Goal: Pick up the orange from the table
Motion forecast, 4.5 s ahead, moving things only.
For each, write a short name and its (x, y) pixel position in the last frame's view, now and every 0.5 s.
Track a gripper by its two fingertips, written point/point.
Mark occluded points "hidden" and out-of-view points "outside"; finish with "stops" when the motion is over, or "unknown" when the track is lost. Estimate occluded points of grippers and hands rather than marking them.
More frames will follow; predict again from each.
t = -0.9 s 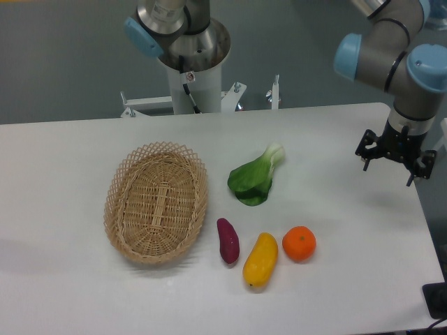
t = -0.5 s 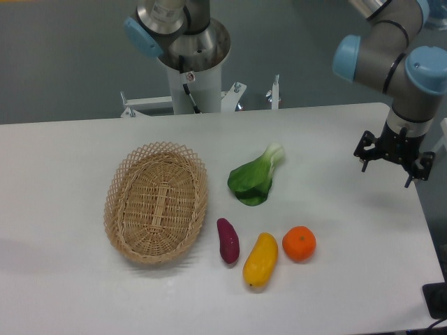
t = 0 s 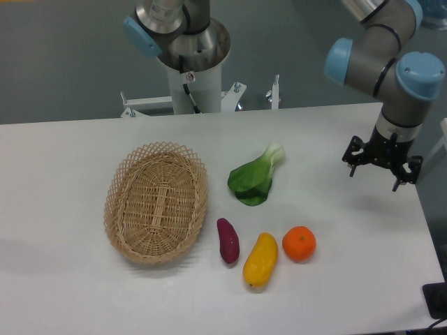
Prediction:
orange: (299, 244) (299, 244) (299, 244) (299, 244) (300, 244) (308, 245) (328, 235) (357, 215) (366, 209) (371, 205)
gripper: (394, 186)/(355, 173) (367, 201)/(328, 189) (329, 219)/(293, 204) (321, 232)/(285, 218) (318, 244)/(282, 232) (318, 244)/(297, 238) (343, 234)/(321, 230) (371, 215)/(348, 209) (385, 206)/(361, 198) (385, 205)/(362, 197)

